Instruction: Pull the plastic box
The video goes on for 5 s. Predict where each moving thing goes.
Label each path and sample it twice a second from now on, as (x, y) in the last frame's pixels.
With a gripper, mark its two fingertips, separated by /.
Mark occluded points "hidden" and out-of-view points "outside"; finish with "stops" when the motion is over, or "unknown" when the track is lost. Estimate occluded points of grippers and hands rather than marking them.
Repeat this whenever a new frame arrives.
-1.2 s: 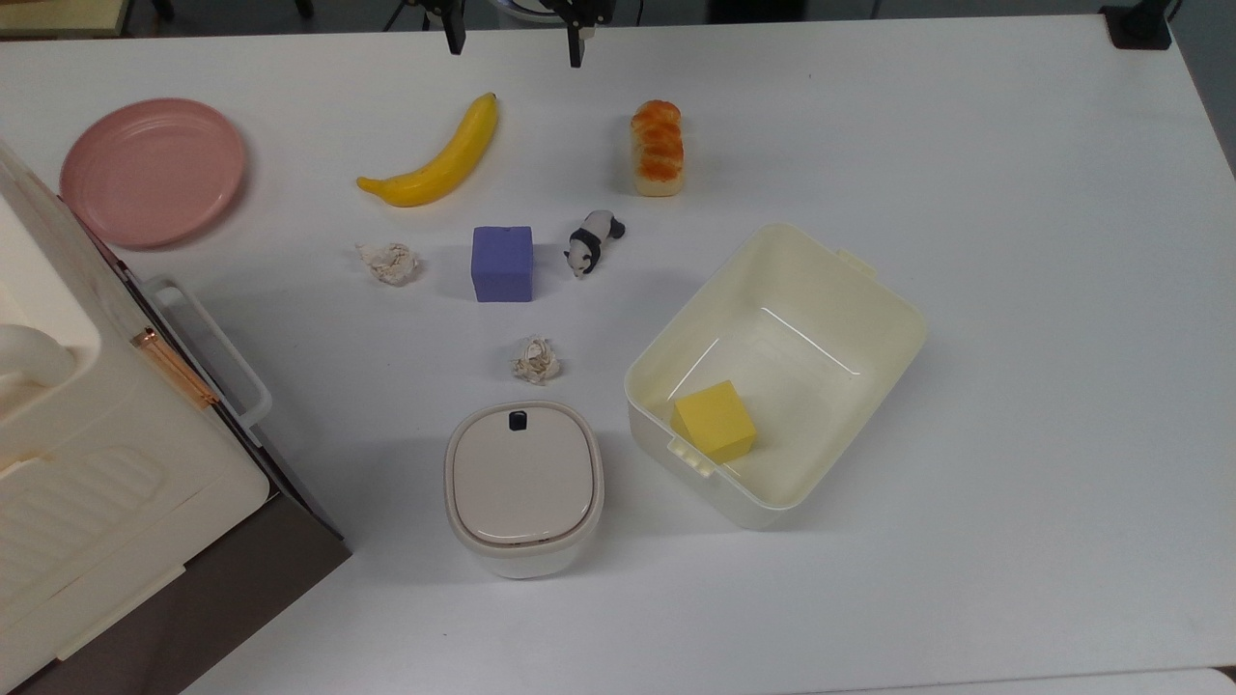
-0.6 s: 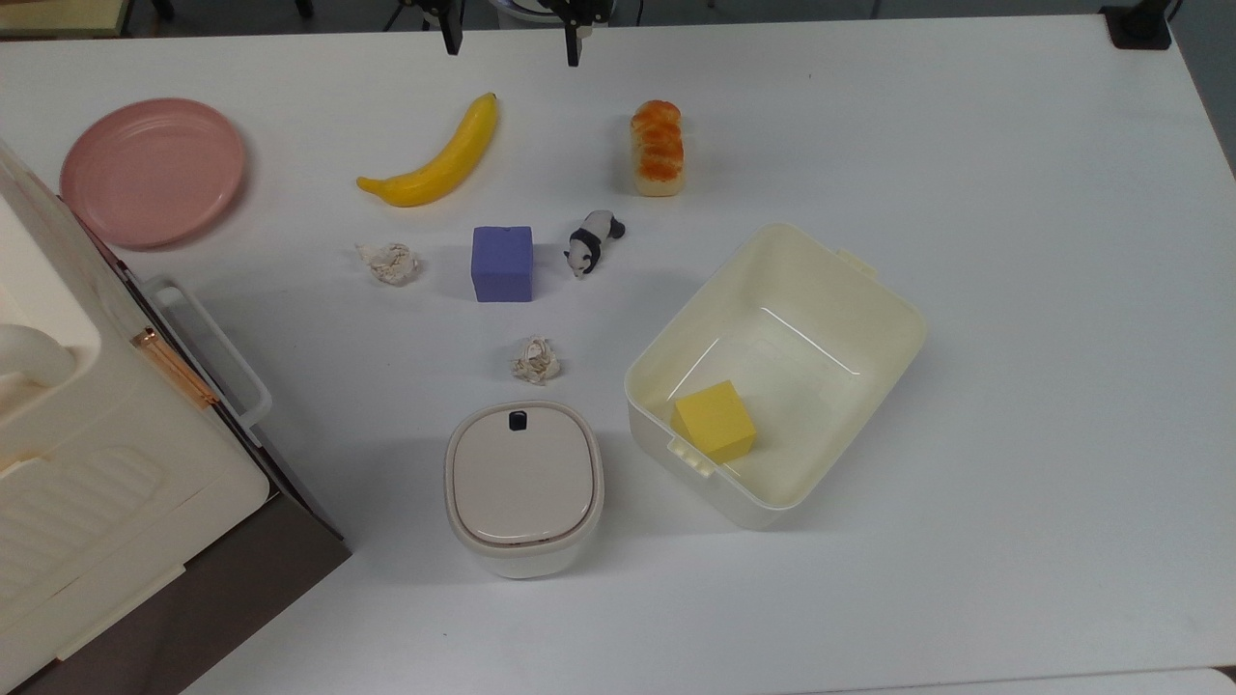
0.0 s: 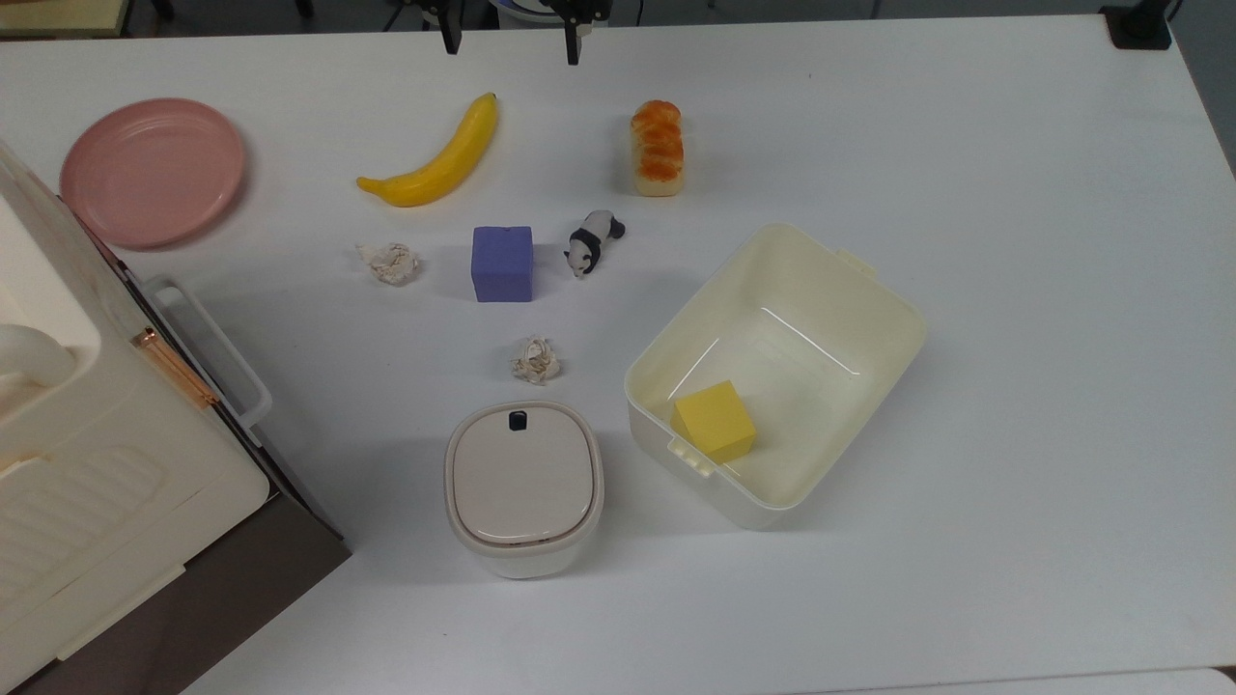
translucent cream plastic box: (772, 373) (772, 373) (772, 373) (772, 373) (772, 373) (772, 373) (772, 373) (772, 373) (759, 356) (730, 331) (697, 309)
yellow cube: (715, 421) (715, 421) (715, 421) (715, 421) (715, 421) (715, 421) (715, 421) (715, 421) (706, 407) (680, 384) (650, 362)
gripper: (462, 49)/(570, 58) (464, 70)/(576, 78) (546, 115)/(647, 81) (672, 219)/(754, 173) (669, 300)/(727, 243) (673, 319)/(729, 262) (686, 343)/(740, 286) (684, 344)/(735, 287) (671, 332)/(720, 274) (645, 308)/(694, 250) (612, 274)/(659, 215)

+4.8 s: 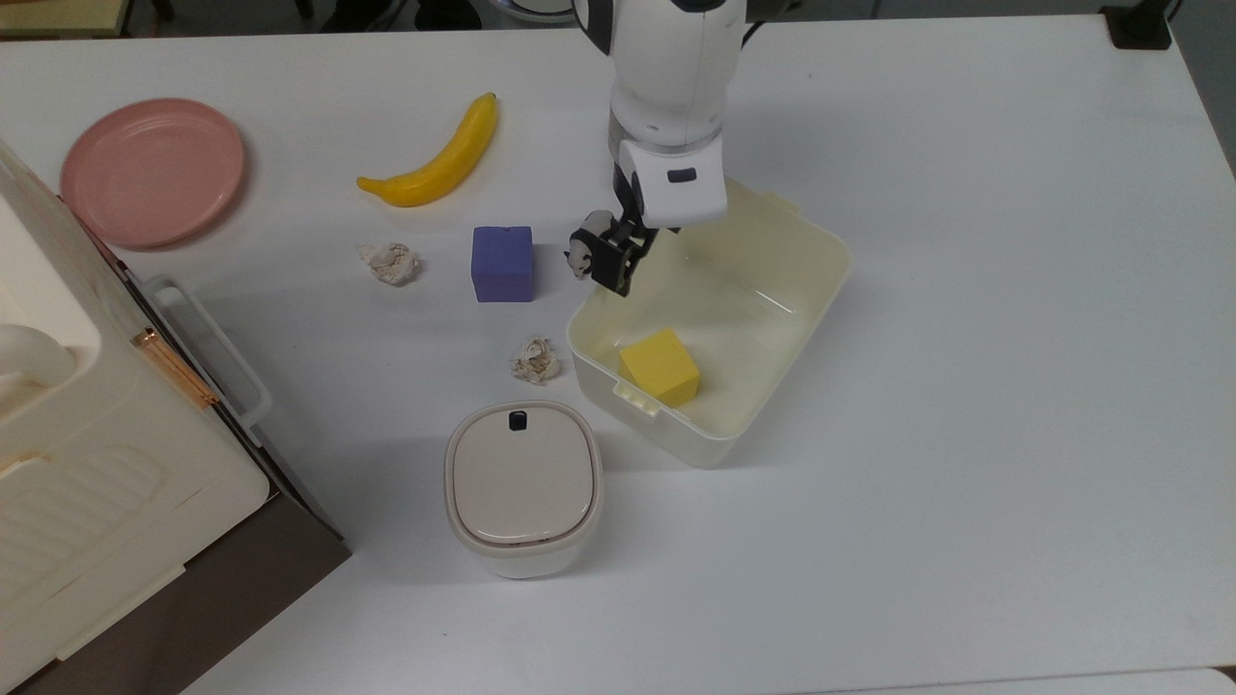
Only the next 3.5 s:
translucent cream plastic box: (707, 315) (682, 300) stops
yellow cube: (659, 369) (638, 352) stops
gripper: (623, 290)/(670, 233) (600, 268)/(647, 209) (599, 251)/(675, 214) (533, 161)/(636, 167) (421, 73)/(522, 104) (408, 59)/(509, 91) (415, 58)/(515, 89) (426, 53)/(527, 79)

